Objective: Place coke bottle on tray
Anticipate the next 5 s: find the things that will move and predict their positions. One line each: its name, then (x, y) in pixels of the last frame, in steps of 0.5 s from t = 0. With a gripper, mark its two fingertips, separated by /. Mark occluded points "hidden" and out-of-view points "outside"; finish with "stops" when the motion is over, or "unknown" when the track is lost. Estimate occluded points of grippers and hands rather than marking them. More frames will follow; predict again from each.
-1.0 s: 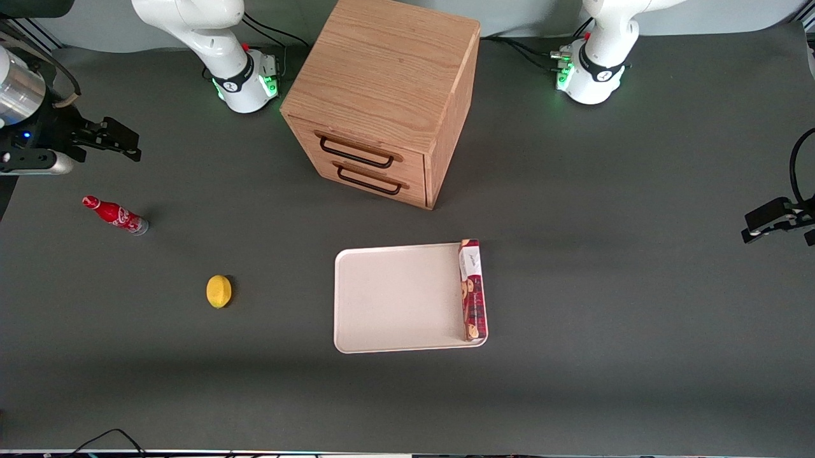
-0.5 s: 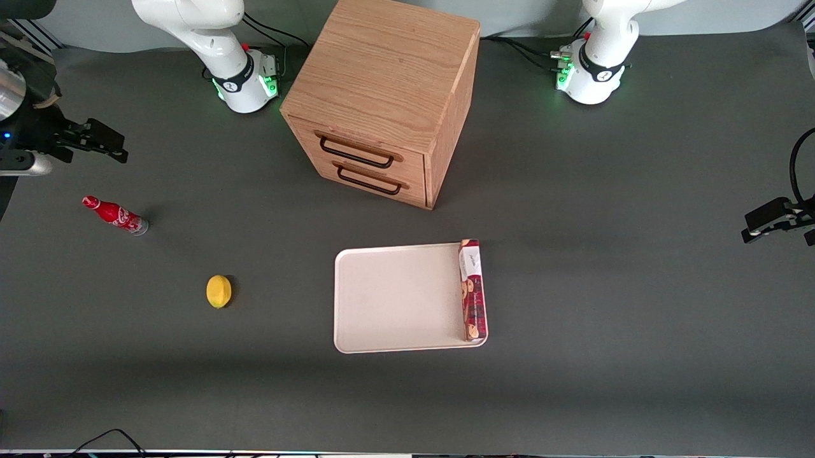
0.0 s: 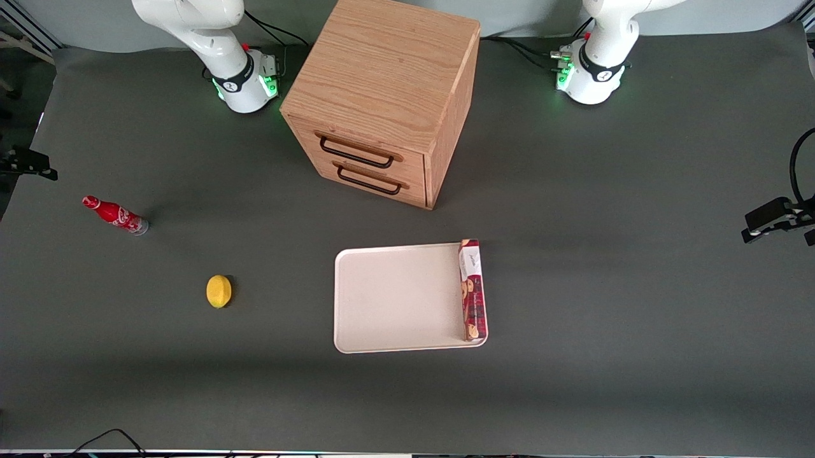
red coke bottle: (120, 218) (120, 218) (120, 218) (119, 218) (115, 218) (88, 215) (203, 237) (317, 258) (349, 274) stops
left gripper: (56, 178)/(48, 160) (97, 201)/(93, 186) (102, 205)/(99, 190) (103, 206)/(100, 191) (99, 207)/(94, 191) (66, 204)/(59, 186) (187, 223)/(184, 204) (311, 247)/(312, 232) (353, 267)/(355, 255) (350, 262)/(352, 250) (198, 189)/(196, 172)

